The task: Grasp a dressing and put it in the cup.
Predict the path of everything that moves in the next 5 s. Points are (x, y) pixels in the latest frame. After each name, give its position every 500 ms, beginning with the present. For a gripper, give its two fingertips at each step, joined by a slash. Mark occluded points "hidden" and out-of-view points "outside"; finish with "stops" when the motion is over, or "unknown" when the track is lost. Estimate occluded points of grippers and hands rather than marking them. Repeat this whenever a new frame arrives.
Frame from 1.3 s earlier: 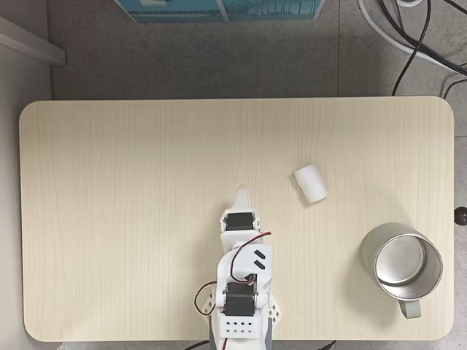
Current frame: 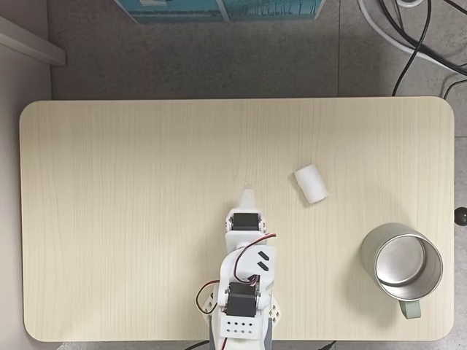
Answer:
white gauze roll: (311, 184) (311, 184) (311, 184) hidden hidden hidden hidden (333, 197) (377, 244) (390, 253) (400, 260)
white robot gripper: (249, 189)/(249, 187) (268, 186)/(268, 184) (296, 177)/(296, 173) (310, 177)/(303, 171) (316, 184)/(297, 174) (318, 186)/(299, 179) (320, 187)/(301, 179) (343, 206)/(325, 194) (385, 257)/(373, 238) (398, 266)/(388, 247) (408, 273)/(400, 255)

